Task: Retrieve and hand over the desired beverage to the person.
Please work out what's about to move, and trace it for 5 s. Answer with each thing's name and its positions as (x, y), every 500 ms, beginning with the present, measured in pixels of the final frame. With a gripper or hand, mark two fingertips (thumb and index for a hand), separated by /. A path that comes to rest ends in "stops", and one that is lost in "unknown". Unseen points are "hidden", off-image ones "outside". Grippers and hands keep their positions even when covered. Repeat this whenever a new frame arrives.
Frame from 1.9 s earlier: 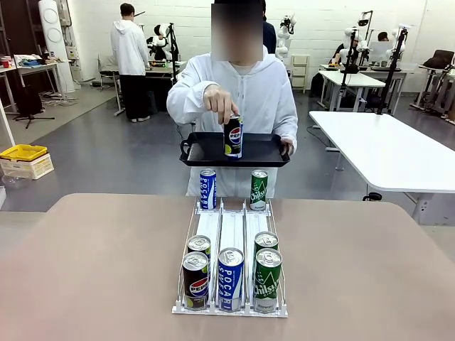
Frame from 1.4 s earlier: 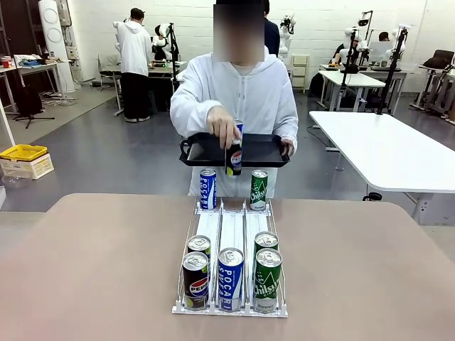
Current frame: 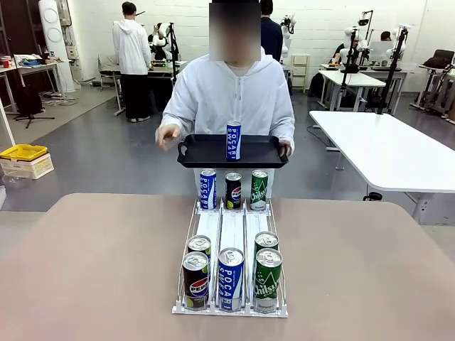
blue Pocari Sweat can: (233, 141) (229, 143) (232, 140) (235, 137) (237, 135) stops
hand on the left: (176, 134)/(166, 149) (179, 143)/(178, 156) (183, 141)/(182, 153) (188, 138)/(186, 150) (190, 135)/(187, 147) (189, 133)/(187, 146) (189, 133)/(186, 145) (188, 133)/(187, 145) (189, 132)/(187, 145) (191, 131)/(188, 144) outside
robot's left gripper: outside outside outside outside (100, 149)/(82, 156) (168, 200)/(128, 202) (176, 216)/(135, 214) (175, 212)/(134, 211) (182, 223)/(141, 220) (205, 244)/(162, 244) (212, 252)/(171, 248)

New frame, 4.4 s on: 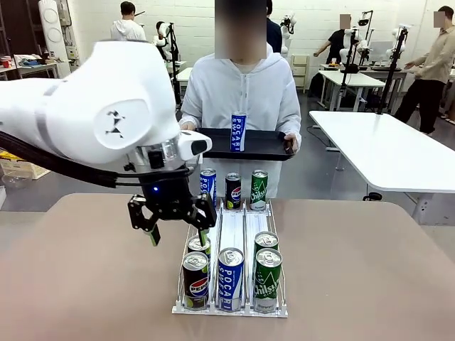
robot's left gripper: (203, 242)/(160, 241) (210, 251)/(169, 248) (214, 255)/(173, 251) (213, 257)/(172, 255) (210, 261)/(169, 259) (209, 265)/(169, 263) (211, 266)/(171, 263) (211, 264)/(171, 260) (210, 263)/(171, 259) (207, 268)/(168, 264) (195, 272)/(179, 270)

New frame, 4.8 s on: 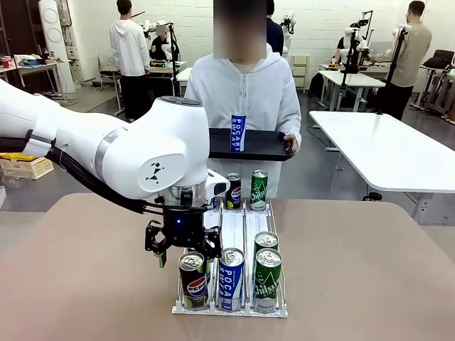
black Pepsi can: (198, 262) (197, 262) (197, 261) (202, 214) (208, 166) (210, 138) (212, 141) (212, 141) (208, 141) (204, 142) (202, 140)
black serving tray: (237, 144) (237, 144) (237, 144) (236, 142) (235, 139) (232, 143) (237, 156) (247, 162) (246, 164) stops
blue Pocari Sweat can: (238, 132) (238, 132) (238, 132) (236, 130) (234, 127) (232, 131) (237, 141) (247, 148) (247, 149) stops
hand on the left: outside outside outside outside (182, 127)/(181, 138) (177, 131)/(176, 143) (174, 143)/(174, 155) (178, 149)/(178, 161) (177, 150)/(177, 163) stops
hand on the right: (285, 138)/(287, 149) (285, 138)/(287, 149) (285, 138)/(287, 149) (287, 134)/(289, 147) (289, 130)/(290, 144) (292, 129)/(289, 143) (300, 140)/(301, 153) (311, 146)/(313, 161) (310, 148)/(312, 162) stops
robot's left gripper: (206, 270)/(167, 265) (204, 270)/(178, 267) (204, 270)/(180, 267) (212, 220)/(184, 218) (222, 148)/(194, 144) (223, 128)/(198, 125) (224, 130)/(199, 127) (224, 130)/(199, 127) (224, 130)/(199, 127) (220, 131)/(196, 129) (213, 128)/(191, 128)

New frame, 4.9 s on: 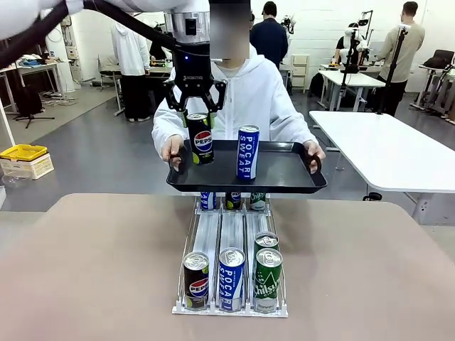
black Pepsi can: (200, 139) (206, 148) (207, 153) (206, 154) (206, 151) (207, 137) (223, 124) (270, 122) (311, 121) (339, 127) (365, 136)
black serving tray: (247, 167) (248, 166) (249, 167) (249, 168) (249, 165) (247, 150) (254, 135) (287, 131) (314, 127) (331, 131) (350, 138)
blue Pocari Sweat can: (247, 152) (249, 151) (250, 152) (250, 154) (250, 150) (248, 135) (259, 121) (295, 117) (325, 113) (341, 119) (358, 127)
hand on the left: (175, 153)/(176, 166) (176, 152)/(177, 165) (178, 152)/(179, 165) (178, 153)/(179, 166) (178, 151)/(179, 163) (180, 137)/(181, 149) (194, 125)/(193, 135) (242, 128)/(241, 137) (286, 129)/(288, 136) (324, 139)/(323, 145) (360, 149)/(357, 155)
hand on the right: (310, 151)/(312, 165) (313, 151)/(315, 165) (314, 151)/(316, 165) (314, 153)/(316, 166) (313, 151)/(314, 164) (305, 137)/(308, 148) (297, 121)/(304, 132) (310, 118)/(316, 124) (302, 107)/(307, 111) (318, 115)/(316, 117) (332, 123)/(325, 124)
robot's left gripper: (211, 128)/(189, 127) (218, 135)/(198, 133) (218, 146)/(198, 143) (223, 140)/(191, 136) (223, 139)/(190, 135) (217, 108)/(182, 105) (146, 77)/(111, 80) (81, 135)/(43, 137) (90, 136)/(53, 139) stops

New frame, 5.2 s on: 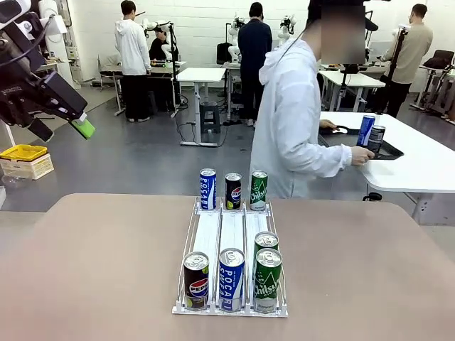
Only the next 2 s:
black Pepsi can: (375, 141) (392, 153) (402, 156) stops
black serving tray: (360, 143) (378, 153) (387, 156) stops
blue Pocari Sweat can: (365, 131) (383, 143) (392, 145) stops
hand on the left: (373, 153)/(369, 159) (396, 168)/(393, 173) (403, 170)/(404, 176) stops
hand on the right: (336, 126)/(329, 129) (352, 134)/(345, 137) (362, 136)/(355, 139) stops
robot's left gripper: (90, 135)/(52, 138) (63, 106)/(38, 119) (20, 114)/(11, 124) (4, 124)/(2, 134) (5, 124)/(1, 134)

